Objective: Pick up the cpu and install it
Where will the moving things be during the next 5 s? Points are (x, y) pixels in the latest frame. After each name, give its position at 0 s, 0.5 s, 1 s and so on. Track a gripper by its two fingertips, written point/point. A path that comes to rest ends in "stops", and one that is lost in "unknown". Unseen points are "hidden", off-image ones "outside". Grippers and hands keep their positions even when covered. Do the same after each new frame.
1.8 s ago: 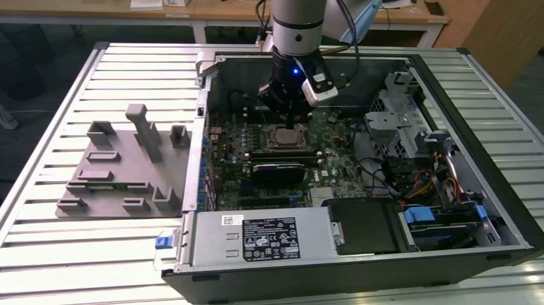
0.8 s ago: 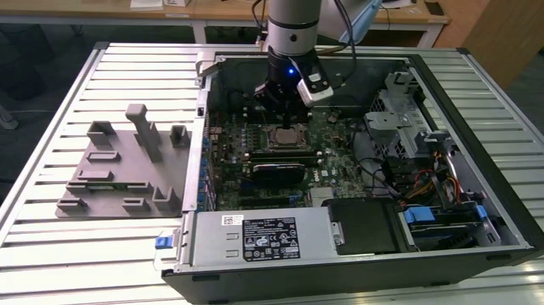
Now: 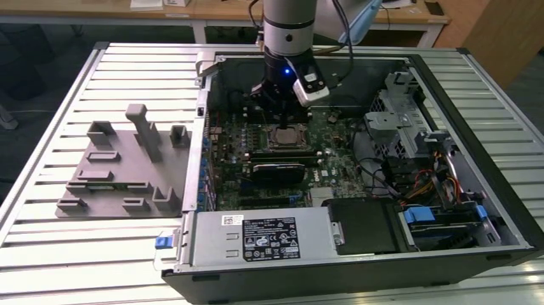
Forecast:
gripper: (282, 130)/(282, 130) (280, 130)/(280, 130) (278, 130)/(278, 130) (275, 130)/(275, 130) (271, 130)/(271, 130) (265, 130)/(265, 130) (260, 130)/(260, 130) (257, 127)/(257, 127) (256, 123)/(255, 123) (254, 119)/(253, 119) (252, 116)/(252, 116)

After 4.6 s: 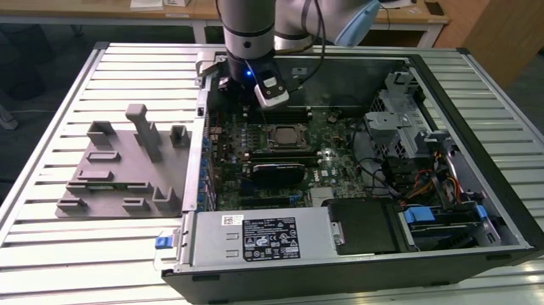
metal CPU socket lever: (262, 114) (263, 113) (264, 113) (267, 113) (273, 113) (280, 116) stops
gripper: (253, 118)/(253, 118) (252, 116)/(252, 116) (253, 116)/(253, 116) (258, 116)/(257, 116) (263, 116)/(263, 116) (269, 116)/(268, 116) (274, 116)/(274, 116) (277, 116)/(277, 116) (277, 116)/(277, 116) (279, 118)/(279, 118) (282, 119)/(281, 119)

